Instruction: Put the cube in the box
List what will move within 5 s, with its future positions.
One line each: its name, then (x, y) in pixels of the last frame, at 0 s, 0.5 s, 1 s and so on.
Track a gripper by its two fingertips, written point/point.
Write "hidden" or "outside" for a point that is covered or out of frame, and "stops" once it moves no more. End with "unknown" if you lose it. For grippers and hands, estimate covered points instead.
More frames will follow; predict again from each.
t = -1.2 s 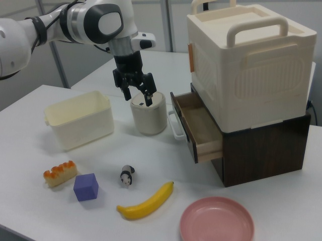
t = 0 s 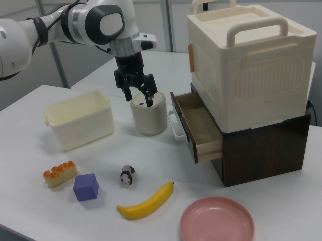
purple cube: (86, 187) (86, 187) (86, 187) (86, 187) (86, 187) (86, 187) (86, 187) (86, 187) (87, 180) (85, 156) (77, 115)
gripper: (151, 107)/(132, 102) (152, 107)/(132, 102) (153, 109)/(132, 105) (154, 112)/(132, 108) (151, 116)/(128, 114) (126, 132)/(100, 131) (102, 158)/(75, 160) (100, 177)/(73, 182) (96, 186)/(77, 190) (103, 142)/(88, 145) (84, 98)/(70, 98)

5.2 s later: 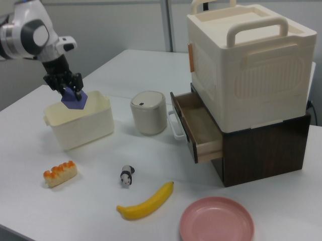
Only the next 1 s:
gripper: (80, 100)/(68, 100) (83, 110)/(69, 108) (104, 97)/(87, 94)

